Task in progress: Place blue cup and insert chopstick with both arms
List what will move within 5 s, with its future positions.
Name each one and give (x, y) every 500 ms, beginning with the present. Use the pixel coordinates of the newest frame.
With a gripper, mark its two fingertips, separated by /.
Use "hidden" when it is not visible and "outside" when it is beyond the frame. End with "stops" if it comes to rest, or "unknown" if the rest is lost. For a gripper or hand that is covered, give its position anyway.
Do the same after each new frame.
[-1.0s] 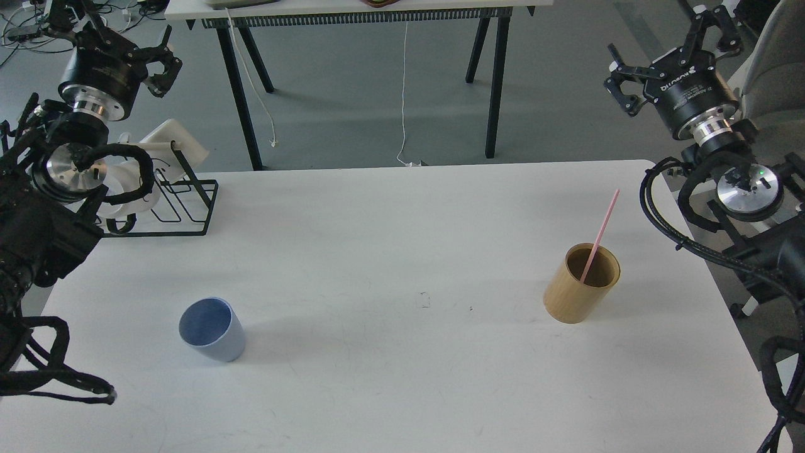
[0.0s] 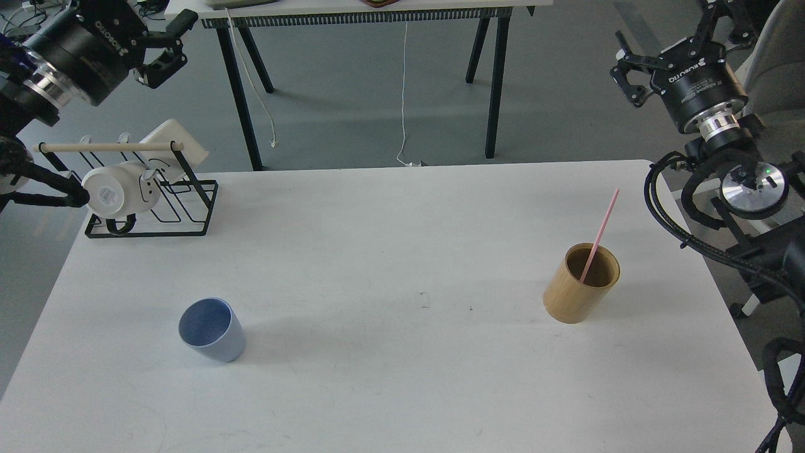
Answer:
blue cup: (213, 330) (213, 330) (213, 330) (213, 330) (216, 323) (350, 287) (482, 329) (473, 332) (458, 333) stops
robot's left gripper: outside/(199, 23) (229, 168)/(207, 175) (208, 283)/(184, 262) (201, 306)/(187, 292) (201, 301)/(199, 300) (315, 259)/(314, 257) (484, 301)/(483, 299) (462, 300)/(460, 297) (445, 304)/(441, 296) (471, 293)/(451, 261) (453, 101)/(418, 107)
robot's right gripper: outside/(623, 31) outside/(660, 10) (734, 1)/(662, 44) (735, 4)/(664, 46) (735, 5)/(664, 47) outside outside outside outside outside outside/(694, 58)

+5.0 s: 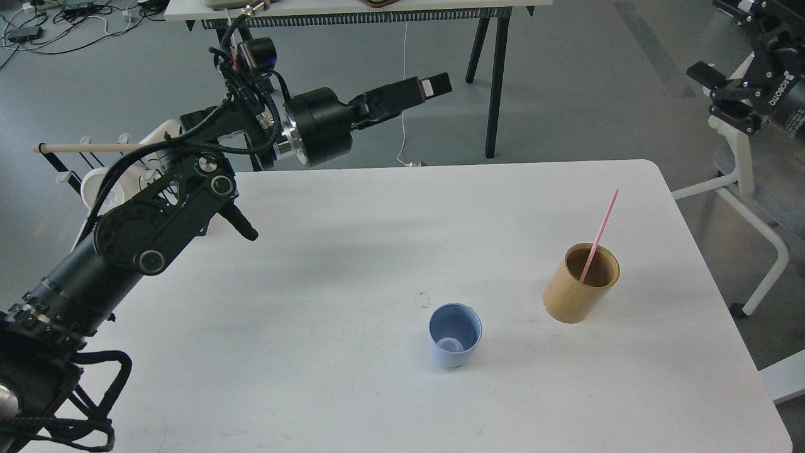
pink chopstick: (595, 249) (595, 249) (595, 249) (595, 249) (603, 235) (642, 121) (480, 218) (472, 260) (459, 284) (459, 300) (459, 301)
robot's left gripper: (449, 94)/(415, 103) outside/(284, 21) (80, 6)/(152, 41) (76, 15)/(146, 50) (79, 16)/(149, 51) (76, 16)/(146, 50) (72, 13)/(142, 48) (71, 15)/(142, 50) (65, 13)/(137, 48) stops
robot's right gripper: outside/(694, 62) (657, 128)/(685, 149) (610, 212)/(640, 214) (592, 229)/(599, 229) (602, 219)/(605, 219) (651, 97)/(654, 96) (484, 185)/(486, 184) (474, 233)/(477, 233) (458, 254)/(466, 252) (455, 257)/(479, 246) (548, 12)/(556, 53)

